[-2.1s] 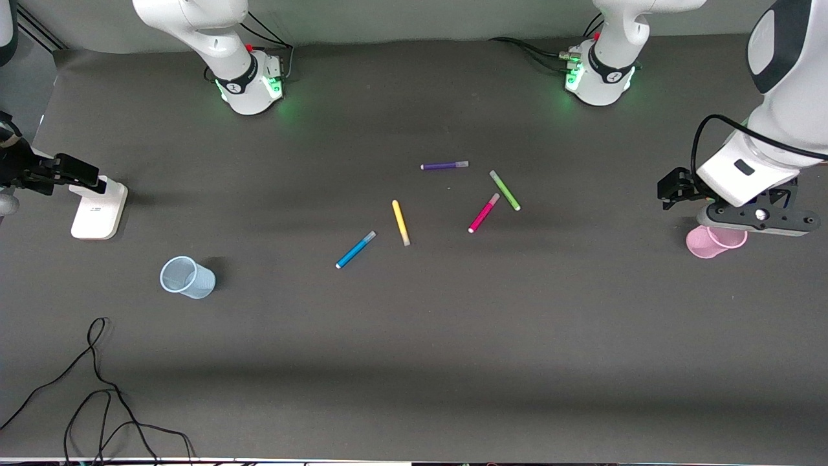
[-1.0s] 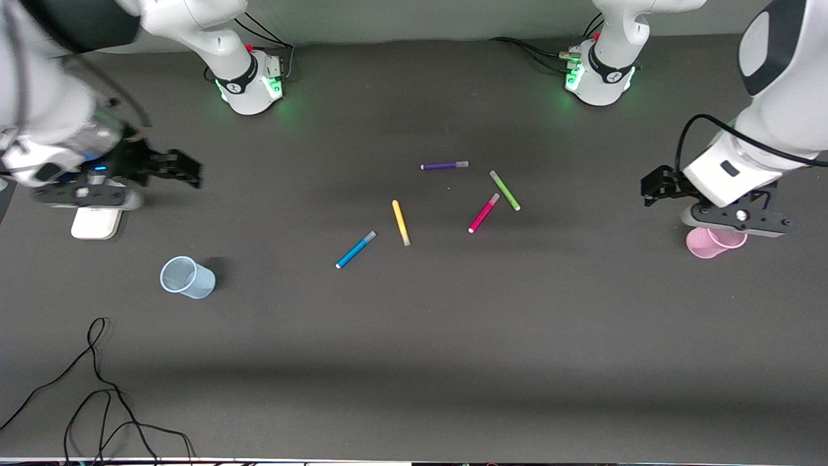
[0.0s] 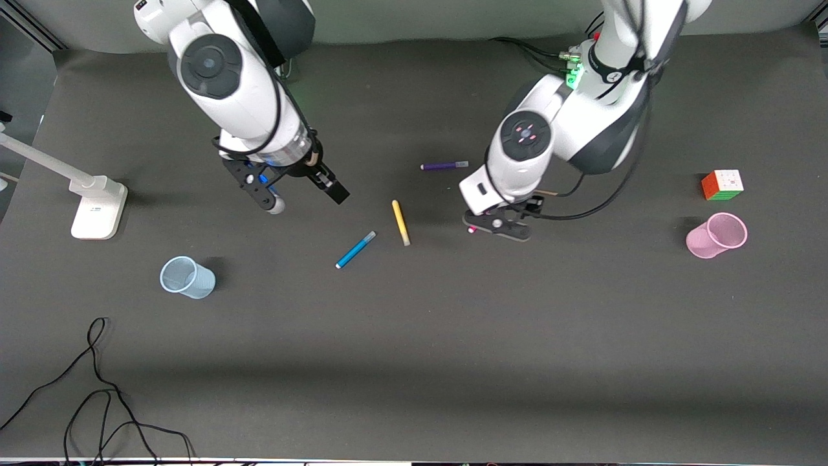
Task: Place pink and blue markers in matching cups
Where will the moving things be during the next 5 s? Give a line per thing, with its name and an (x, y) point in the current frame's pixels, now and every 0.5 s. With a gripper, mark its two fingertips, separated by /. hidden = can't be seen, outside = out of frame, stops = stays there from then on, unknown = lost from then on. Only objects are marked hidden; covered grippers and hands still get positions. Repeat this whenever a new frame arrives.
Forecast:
blue marker: (356, 250) (356, 250) (356, 250) (356, 250) (356, 250) (356, 250) (356, 250) (356, 251) (348, 245) (311, 229) (223, 223)
pink marker: (484, 214) (484, 214) (484, 214) (486, 217) (487, 220) (504, 219) (608, 189) (731, 210) (759, 226) (772, 231) (758, 235)
robot's left gripper: (483, 203)/(521, 214) (472, 206)/(504, 218) (471, 206)/(501, 218) (476, 207)/(496, 216) (482, 215)/(488, 217) (496, 213)/(502, 215) (602, 170)/(611, 172) (726, 196)/(736, 200) (752, 220)/(760, 227) (761, 226)/(765, 234) (746, 235)/(749, 242)
robot's right gripper: (313, 167)/(342, 196) (328, 181)/(353, 212) (340, 203)/(362, 232) (348, 217)/(368, 243) (350, 227)/(369, 252) (357, 226)/(376, 250) (366, 233)/(377, 246) (370, 238)/(373, 242) (365, 229)/(369, 233) (331, 207)/(336, 212) (234, 191)/(241, 195)

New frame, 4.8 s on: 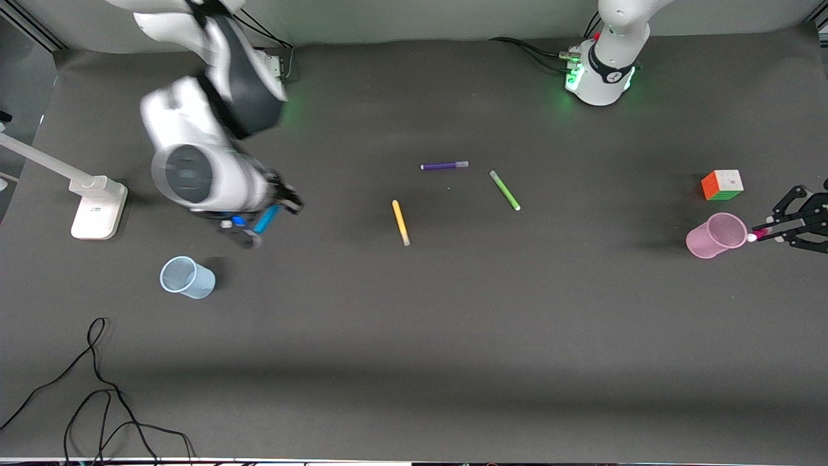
blue marker: (267, 219) (160, 228) (111, 225) (117, 225) (155, 239) (172, 247) (181, 258) (182, 277) stops
pink marker: (771, 233) (740, 238) (722, 237) (708, 236) stops
robot's left gripper: (755, 231)/(758, 238) (731, 236)/(733, 242) (723, 232)/(726, 238) (723, 223)/(733, 251) (746, 223)/(763, 261) (772, 194)/(797, 237) (747, 153)/(785, 194) (680, 145)/(729, 175) (622, 158)/(674, 175) (615, 178)/(667, 190) (624, 180)/(676, 191)
robot's right gripper: (281, 190)/(288, 194) (165, 197)/(173, 200) (106, 197)/(114, 198) (113, 189)/(121, 190) (149, 215)/(156, 216) (167, 226)/(173, 227) (171, 228)/(177, 229) (154, 233)/(182, 238) (120, 240)/(161, 240) (110, 220)/(158, 222) (77, 207)/(123, 209)

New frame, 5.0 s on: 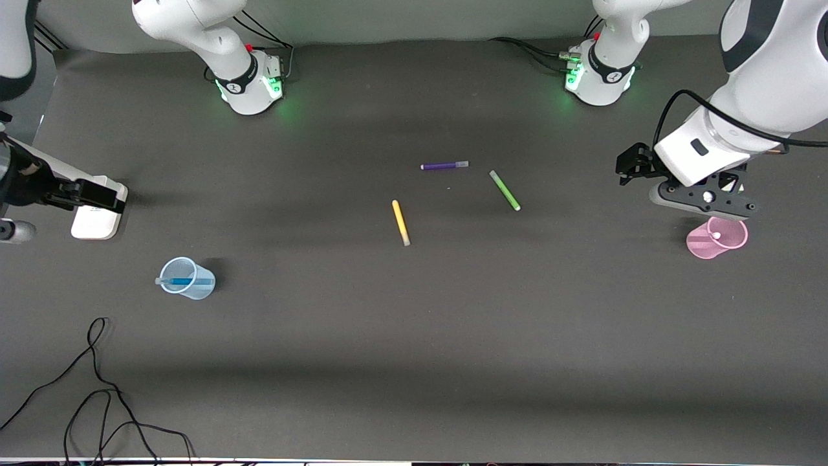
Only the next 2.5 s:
robot's right gripper: (75, 205)/(121, 208) (51, 193)/(97, 197) (58, 195)/(103, 199) (59, 195)/(104, 198) (50, 197)/(99, 197) unknown

